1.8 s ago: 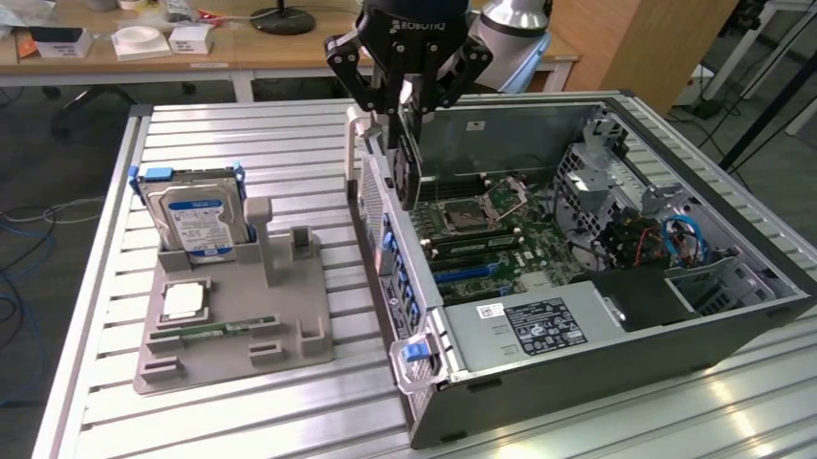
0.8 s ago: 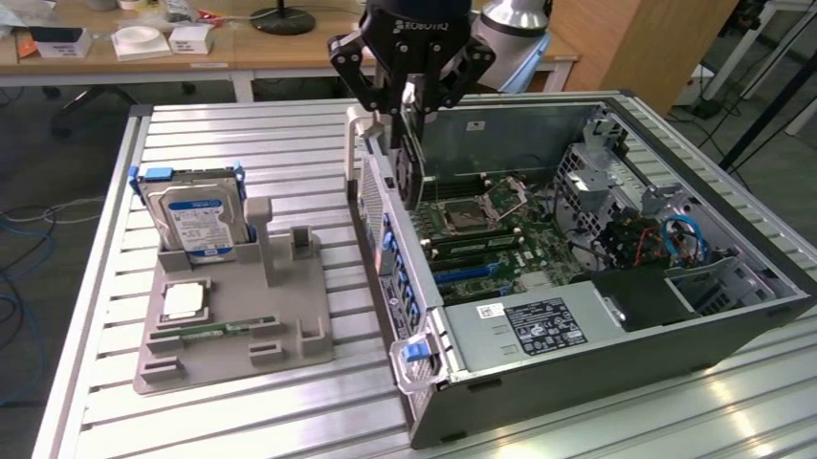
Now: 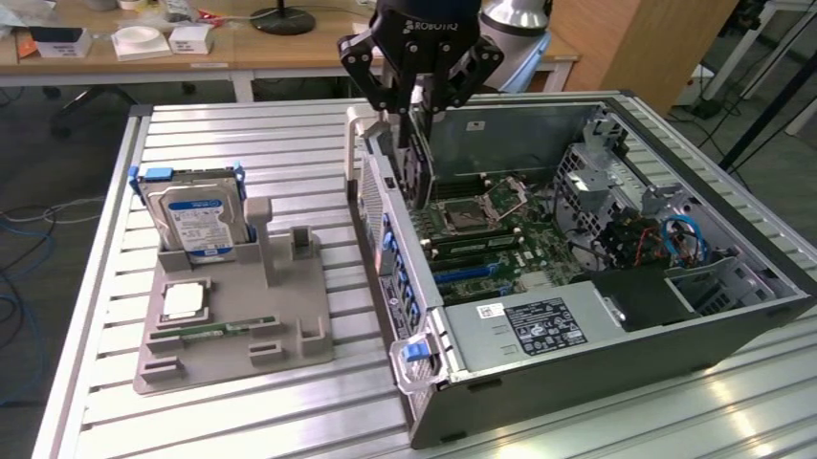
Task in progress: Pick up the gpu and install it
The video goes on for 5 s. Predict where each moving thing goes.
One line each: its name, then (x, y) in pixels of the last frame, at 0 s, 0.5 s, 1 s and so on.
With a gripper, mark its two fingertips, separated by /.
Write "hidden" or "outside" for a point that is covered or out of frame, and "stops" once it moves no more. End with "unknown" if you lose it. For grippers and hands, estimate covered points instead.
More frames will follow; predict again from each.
graphics card: (416, 136) (421, 136) (426, 135) (431, 134) (437, 134) (445, 133) (452, 133) (461, 132) (469, 131) (478, 131) (489, 130)
gripper: (417, 141)/(400, 142) (422, 141)/(406, 142) (428, 140)/(411, 141) (435, 140)/(418, 141) (441, 139)/(425, 140) (448, 139)/(432, 140) (456, 138)/(440, 139) (464, 137)/(449, 138) (474, 137)/(458, 138) (483, 136)/(468, 137) (493, 135)/(478, 136)

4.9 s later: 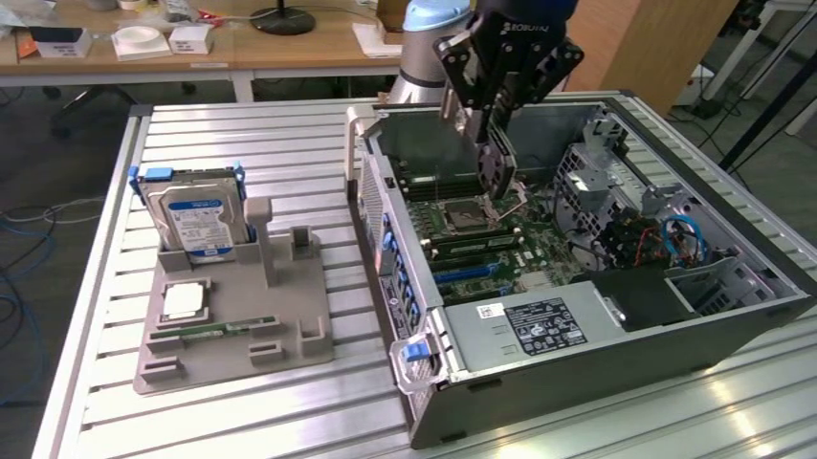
graphics card: (486, 130) (497, 129) (509, 128) (522, 126) (530, 125) (538, 125) (546, 124) (553, 124) stops
gripper: (491, 135)/(476, 136) (501, 134)/(486, 135) (521, 133)/(507, 134) (531, 132)/(517, 133) (541, 131)/(527, 132) (550, 130)/(537, 132) (559, 130)/(546, 131) (567, 129)/(554, 130) stops

